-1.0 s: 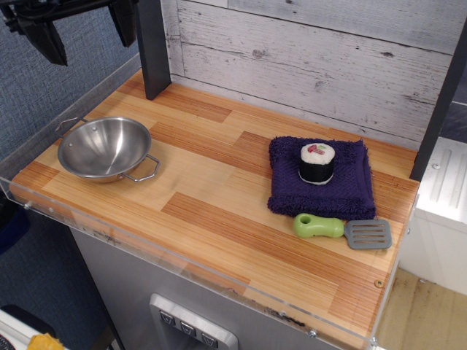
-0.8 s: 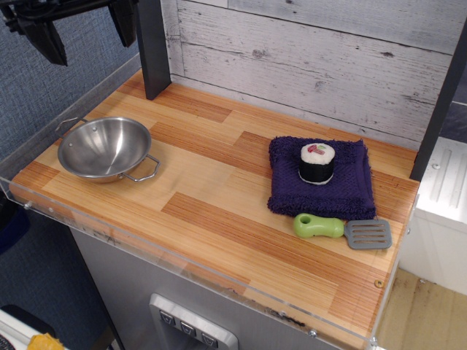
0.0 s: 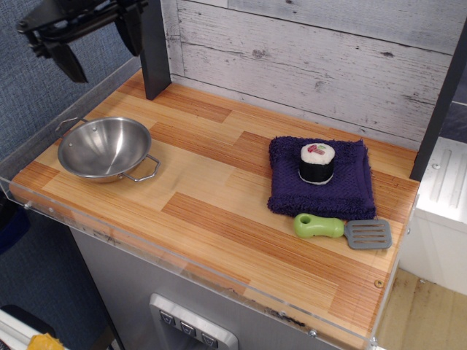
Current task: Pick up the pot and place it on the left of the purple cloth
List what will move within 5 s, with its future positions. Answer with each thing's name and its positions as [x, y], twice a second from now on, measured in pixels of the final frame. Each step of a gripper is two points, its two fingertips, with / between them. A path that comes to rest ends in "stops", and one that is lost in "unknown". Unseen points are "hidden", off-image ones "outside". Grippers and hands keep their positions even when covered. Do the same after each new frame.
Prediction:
silver two-handled pot: [105, 149] [105, 149] [105, 149] [105, 149] [105, 149] [104, 148] [101, 147] [118, 111] [158, 61] [199, 64] [215, 90]
black robot gripper: [82, 82]/[137, 55] [110, 107]/[158, 85] [134, 131]/[177, 113] [133, 139]/[171, 125] [133, 148]/[164, 137] [136, 147]/[153, 142] [136, 141]/[147, 139] [150, 100]/[161, 98] [192, 51]/[204, 50] [231, 61]/[244, 61] [245, 88]/[258, 90]

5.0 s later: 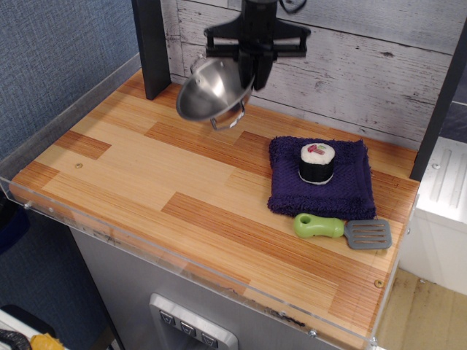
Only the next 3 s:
silver two-handled pot: [215, 90] [213, 116] [210, 133] stops
black robot gripper: [245, 88]/[258, 90] [244, 116]/[258, 119] [242, 138]/[257, 141] [226, 142]/[265, 142] [223, 144]/[272, 144] [223, 67]/[279, 62] [220, 42]/[278, 34]

